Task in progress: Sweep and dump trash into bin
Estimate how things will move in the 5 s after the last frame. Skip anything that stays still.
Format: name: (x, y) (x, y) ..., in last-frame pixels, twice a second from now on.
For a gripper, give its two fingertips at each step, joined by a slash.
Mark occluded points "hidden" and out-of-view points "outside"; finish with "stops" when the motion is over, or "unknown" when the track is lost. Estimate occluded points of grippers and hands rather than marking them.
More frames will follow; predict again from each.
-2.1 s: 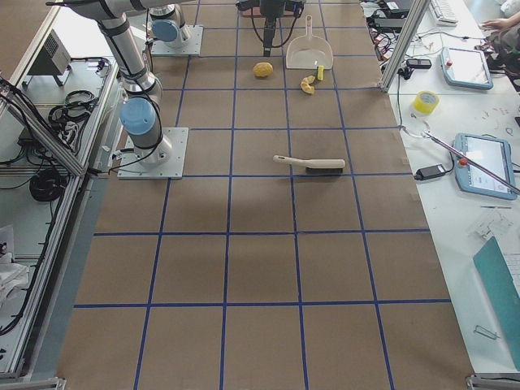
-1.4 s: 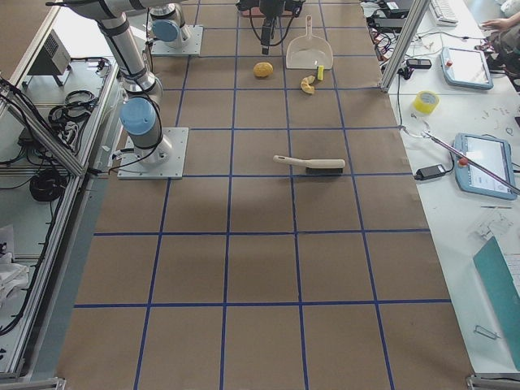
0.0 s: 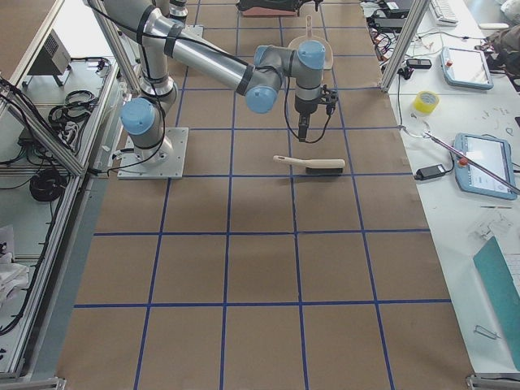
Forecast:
beige hand brush: (314, 165) (314, 165) (314, 165) (314, 165) (314, 165) (319, 159) (321, 142) (318, 113) (314, 100) (310, 88) (308, 77)
robot's left gripper: (315, 12)/(299, 16) (323, 19)/(306, 21) (323, 23)/(306, 25) (322, 23)/(306, 25) (319, 25)/(303, 26) (314, 27)/(307, 27) stops
robot's right gripper: (305, 123)/(302, 141) (300, 144)/(298, 162) (294, 150)/(293, 166) (290, 157)/(289, 169) (289, 160)/(289, 168) (291, 160)/(291, 165) (298, 138)/(298, 143) (291, 104)/(291, 109) (287, 92)/(287, 95) (288, 81)/(287, 85) (287, 73)/(287, 76)

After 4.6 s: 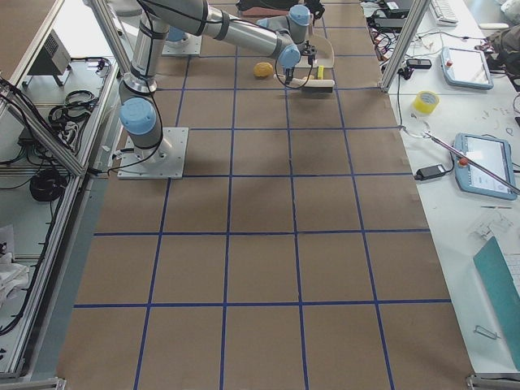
beige hand brush: (310, 85) (308, 75) (307, 65) (305, 56) (301, 53) (289, 57) (267, 64) (250, 69) (251, 67) (252, 62) (253, 56)
beige dustpan: (311, 48) (311, 48) (311, 48) (311, 48) (311, 47) (305, 46) (291, 45) (276, 45) (270, 47) stops
orange bread roll: (262, 70) (262, 70) (262, 70) (262, 70) (262, 70) (262, 70) (262, 70) (263, 69) (264, 66) (265, 61) (266, 55)
small croissant: (307, 82) hidden hidden hidden hidden hidden (292, 53) (277, 54) (271, 55) (270, 54) (271, 51)
yellow sponge piece: (320, 73) (322, 68) (323, 64) (324, 60) (324, 58) (317, 57) (302, 55) (287, 56) (280, 57) (278, 56) (277, 54)
robot's left gripper: (313, 27)/(307, 27) (313, 26)/(307, 27) (313, 26)/(307, 26) (313, 25)/(307, 26) (313, 25)/(307, 25) (309, 22)/(303, 22) (296, 20)/(290, 20) (279, 22)/(273, 22) (272, 24)/(266, 24) stops
robot's right gripper: (287, 80)/(287, 84) (288, 69)/(288, 73) (287, 59)/(287, 63) (284, 49)/(283, 53) (280, 44)/(279, 48) (270, 46)/(268, 50) (242, 58)/(241, 61) (227, 62)/(225, 65) (227, 63)/(226, 67) (234, 56)/(233, 59) (236, 44)/(234, 48)

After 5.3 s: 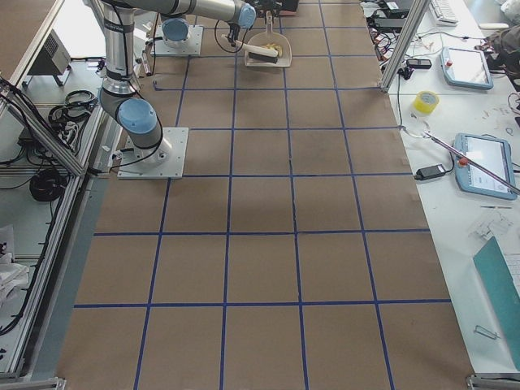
beige hand brush: (254, 51) (262, 53) (269, 55) (279, 63) (296, 98) (313, 133) (320, 157) (316, 167) (313, 167) stops
beige dustpan: (268, 47) (274, 32) (280, 16) (284, 4) hidden hidden hidden hidden hidden hidden (318, 14)
orange bread roll: (266, 50) (270, 34) (274, 18) (277, 5) hidden hidden hidden hidden hidden hidden hidden
small croissant: (271, 49) (275, 33) (279, 17) (283, 4) hidden hidden hidden hidden hidden hidden hidden
yellow sponge piece: (277, 52) (281, 36) (286, 20) (289, 7) hidden hidden hidden hidden hidden hidden hidden
robot's left gripper: (273, 24)/(267, 24) (274, 24)/(268, 25) (278, 15)/(272, 16) outside outside outside outside outside outside outside (316, 2)/(310, 3)
robot's right gripper: (235, 43)/(233, 46) (238, 42)/(236, 46) (242, 43)/(241, 46) (257, 53)/(256, 57) (273, 82)/(272, 86) (287, 126)/(287, 131) (296, 158)/(297, 163) (291, 166)/(292, 172) (288, 165)/(288, 171) (286, 165)/(287, 170) (289, 161)/(290, 172)

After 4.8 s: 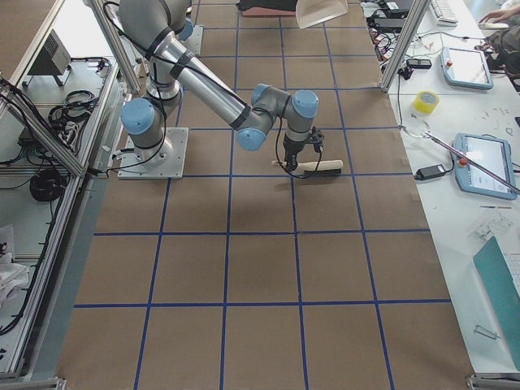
beige dustpan: (320, 7) (317, 22) (313, 36) (311, 45) stops
robot's left gripper: outside (314, 12)/(308, 13) (311, 20)/(305, 21) (312, 22)/(306, 22) (312, 24)/(306, 25) (315, 24)/(304, 25) (318, 15)/(301, 17) outside/(288, 2) outside outside outside
robot's right gripper: (287, 163)/(288, 171) (294, 158)/(295, 172) (302, 138)/(302, 156) (303, 87)/(302, 105) (278, 56)/(277, 72) (272, 48)/(272, 63) (282, 46)/(282, 62) stops

